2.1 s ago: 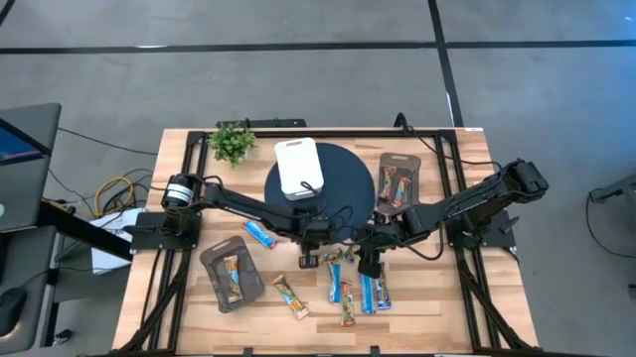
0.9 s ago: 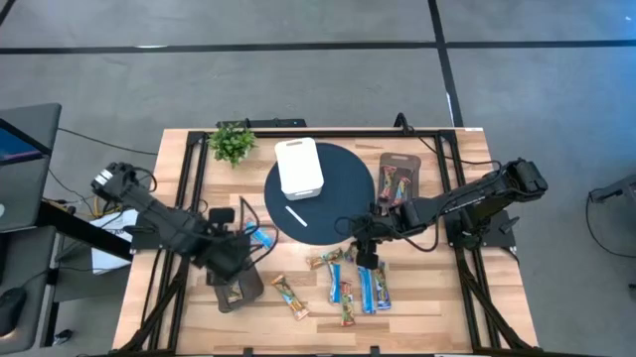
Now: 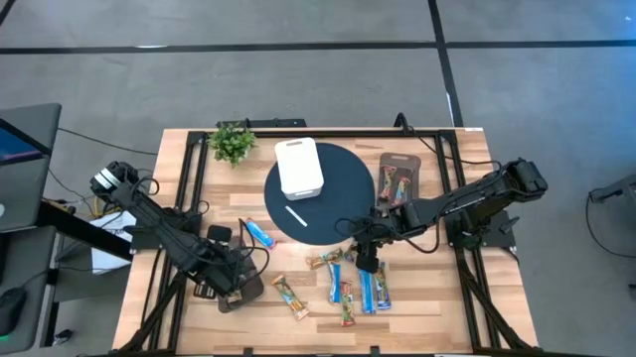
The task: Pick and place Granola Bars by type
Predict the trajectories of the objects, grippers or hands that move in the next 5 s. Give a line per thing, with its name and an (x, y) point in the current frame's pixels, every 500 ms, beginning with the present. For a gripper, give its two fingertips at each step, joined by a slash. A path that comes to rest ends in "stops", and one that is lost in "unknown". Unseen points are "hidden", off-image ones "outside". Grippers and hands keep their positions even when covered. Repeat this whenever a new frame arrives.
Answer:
dark blue granola bar: (382, 286) (382, 286) (382, 286) (382, 286) (382, 285) (386, 285) (388, 283) (388, 278) (371, 254) (337, 190) (309, 159)
robot's left gripper: (220, 258)/(218, 267) (244, 241)/(245, 251) (250, 233)/(253, 242) (256, 215)/(259, 224) (256, 213)/(260, 222) (255, 215)/(258, 224) (256, 212)/(259, 221) (257, 209)/(260, 219) (258, 208)/(262, 217) (262, 211)/(267, 220) (263, 210)/(269, 218)
robot's right gripper: (352, 249)/(353, 241) (352, 254)/(352, 246) (366, 262)/(368, 256) (382, 275)/(389, 271) (376, 278)/(390, 272) (377, 292)/(391, 284) (384, 287)/(391, 282) (385, 286)/(390, 282) (368, 266)/(372, 262) (329, 185)/(331, 182) (305, 154)/(307, 153)

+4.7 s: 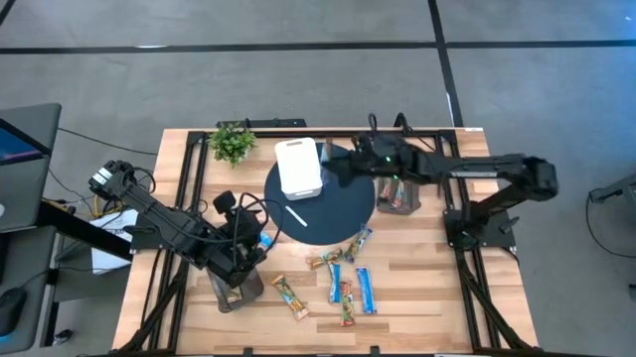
dark blue granola bar: (326, 161) (297, 158) (301, 159) (292, 172) (299, 175) stops
robot's left gripper: (262, 211)/(267, 220) (263, 210)/(269, 218) (263, 209)/(269, 217) (262, 207)/(269, 216) (262, 205)/(267, 214) (262, 203)/(268, 211) (275, 237)/(276, 247) (274, 226)/(275, 236) (272, 224)/(270, 233) (263, 225)/(258, 232) (265, 229)/(260, 236)
robot's right gripper: (321, 163)/(324, 161) (293, 160)/(295, 159) (297, 161)/(300, 160) (294, 162)/(302, 157) (318, 214)/(320, 199) (342, 249)/(342, 231) (335, 250)/(335, 232) (342, 253)/(345, 237) (350, 271)/(361, 259) (343, 283)/(356, 274) (339, 279)/(351, 269)

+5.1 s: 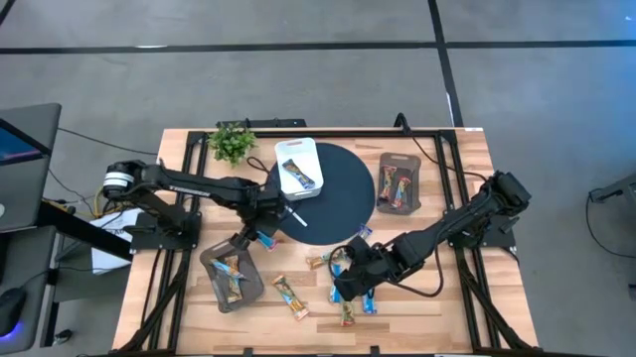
light blue granola bar: (259, 234) (259, 234) (264, 232) (276, 230) (320, 225) (340, 233) (345, 252) (346, 256) stops
yellow and green granola bar: (325, 259) (325, 259) (325, 259) (325, 259) (325, 259) (325, 259) (325, 259) (325, 259) (324, 257) (318, 251) (298, 247)
robot's left gripper: (265, 231)/(260, 238) (263, 231)/(258, 237) (268, 231)/(267, 233) (275, 230)/(275, 230) (338, 214)/(338, 214) (334, 216)/(331, 228) (314, 240)/(310, 252) (325, 250)/(321, 262) (320, 251)/(318, 262) (317, 251)/(317, 254) (295, 237)/(295, 240)
robot's right gripper: (339, 278)/(350, 267) (340, 279)/(351, 268) (340, 280)/(351, 269) (341, 282)/(352, 269) (342, 282)/(351, 268) (342, 282)/(351, 268) (341, 277)/(349, 262) (350, 278)/(358, 262) (356, 277)/(363, 261) (361, 274)/(369, 258) (362, 271)/(368, 254)

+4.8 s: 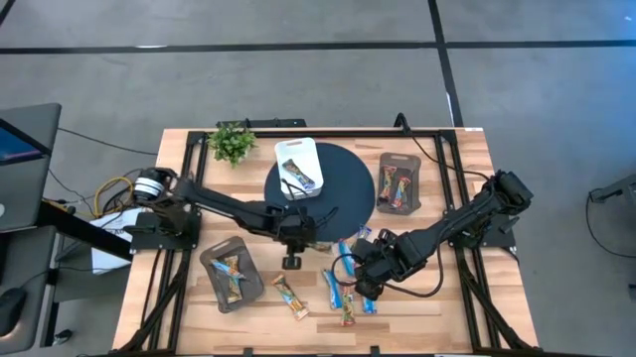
yellow and green granola bar: (314, 246) (274, 248) (249, 250) (233, 258) stops
robot's left gripper: (309, 242)/(308, 245) (269, 238)/(269, 241) (232, 251)/(232, 254) (215, 256)/(214, 261) (219, 251)/(218, 263) (240, 218)/(243, 230) (239, 200)/(243, 212) (239, 197)/(244, 208) stops
robot's right gripper: (362, 274)/(369, 258) (359, 263)/(365, 247) (356, 254)/(361, 238) (354, 255)/(360, 238) (345, 260)/(352, 245) (345, 247)/(358, 238) (345, 262)/(358, 254) (345, 259)/(355, 253) (342, 257)/(343, 256) (350, 218)/(351, 217) (370, 176)/(371, 175)

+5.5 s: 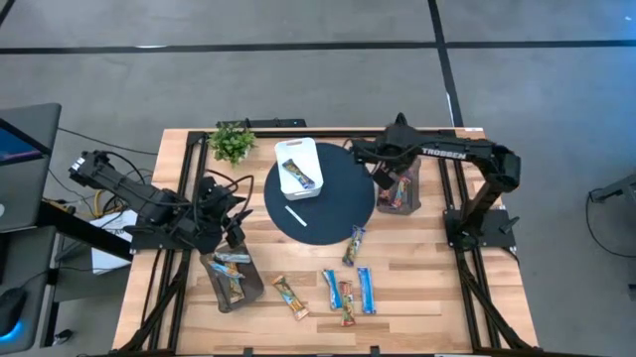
robot's left gripper: (246, 199)/(253, 210) (253, 201)/(260, 211) (260, 218)/(264, 230) (278, 229)/(278, 242) (292, 268)/(287, 280) (301, 284)/(293, 293) (298, 286)/(291, 295) (298, 291)/(290, 300) (297, 296)/(290, 305) (296, 288)/(290, 297) (303, 279)/(300, 285)
robot's right gripper: (402, 164)/(404, 162) (402, 175)/(405, 172) (394, 181)/(403, 172) (372, 212)/(378, 199) (382, 245)/(387, 232) (400, 256)/(405, 245) (414, 258)/(418, 247) (418, 258)/(422, 248) stops

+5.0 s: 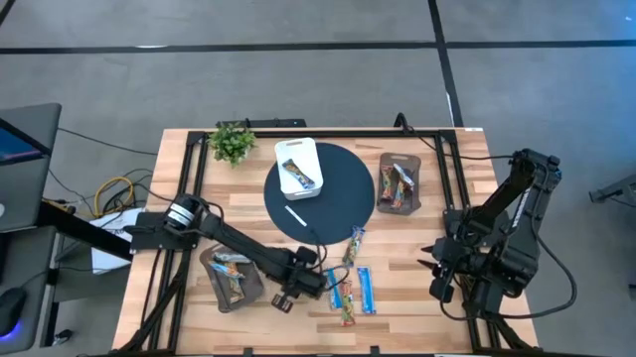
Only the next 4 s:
robot's left gripper: (303, 279)/(300, 285) (308, 255)/(306, 260) (270, 262)/(268, 268) (247, 271)/(244, 277) (230, 266)/(228, 272) (230, 269)/(228, 274) (233, 268)/(229, 278) (235, 267)/(231, 280) (244, 231)/(246, 245)
robot's right gripper: (419, 260)/(422, 250) (418, 258)/(421, 249) (419, 254)/(422, 244) (416, 250)/(420, 241) (416, 251)/(420, 241) (416, 251)/(419, 242) (415, 253)/(418, 243) (409, 249)/(413, 240) (380, 239)/(385, 231)

